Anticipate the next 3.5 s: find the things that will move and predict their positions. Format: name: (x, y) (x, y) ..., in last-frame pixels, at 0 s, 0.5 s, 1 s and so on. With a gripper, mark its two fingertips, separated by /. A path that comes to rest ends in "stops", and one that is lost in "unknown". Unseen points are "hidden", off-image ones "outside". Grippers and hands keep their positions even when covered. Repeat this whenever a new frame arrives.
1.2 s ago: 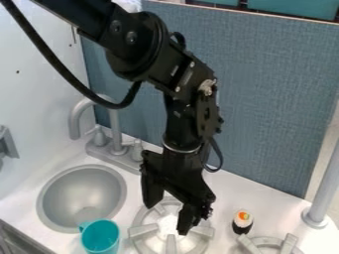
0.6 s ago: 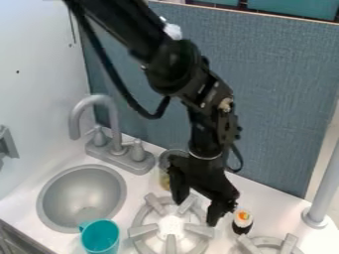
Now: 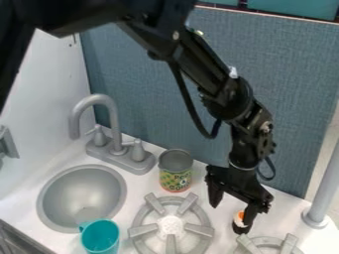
toy sushi roll: (243, 222) (242, 222) (242, 221) (235, 216) (196, 207) (164, 202) (166, 209) (169, 217)
black robot gripper: (214, 206)/(246, 224) (224, 217)/(255, 233) (227, 220)/(251, 233) (222, 219)/(243, 229) (183, 211)/(203, 218) (151, 208)/(171, 214) (153, 215)/(176, 221) (156, 222)/(180, 228)

